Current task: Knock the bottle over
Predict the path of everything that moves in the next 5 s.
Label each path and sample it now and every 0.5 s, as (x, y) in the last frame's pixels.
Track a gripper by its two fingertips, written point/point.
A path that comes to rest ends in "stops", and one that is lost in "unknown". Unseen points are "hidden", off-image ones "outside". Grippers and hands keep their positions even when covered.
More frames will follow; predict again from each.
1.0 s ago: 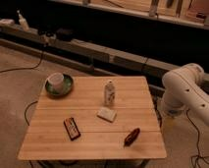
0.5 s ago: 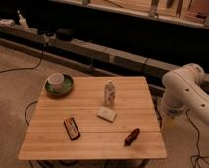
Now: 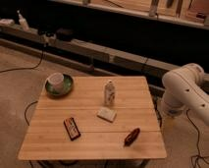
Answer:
robot's right gripper: (165, 132)/(165, 112) (165, 132)/(165, 112) (165, 132)/(165, 112) (164, 127)/(163, 108) (152, 113)/(148, 95) (144, 107)/(140, 90) (137, 103)/(133, 89) (135, 91)/(134, 89) (134, 89)/(133, 88) (127, 91)/(127, 90) (124, 91)/(123, 90)

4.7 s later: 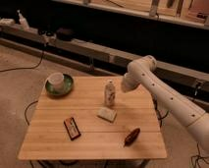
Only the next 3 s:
white plastic bottle: (110, 93) (110, 93) (110, 93) (110, 93) (107, 95) (94, 100) (80, 106)
robot's right gripper: (123, 92)/(123, 91) (125, 91)/(124, 90) (121, 90)/(121, 89) (127, 89)/(126, 87) (123, 88)/(123, 87) (100, 90)/(99, 89) (75, 96)/(72, 92)

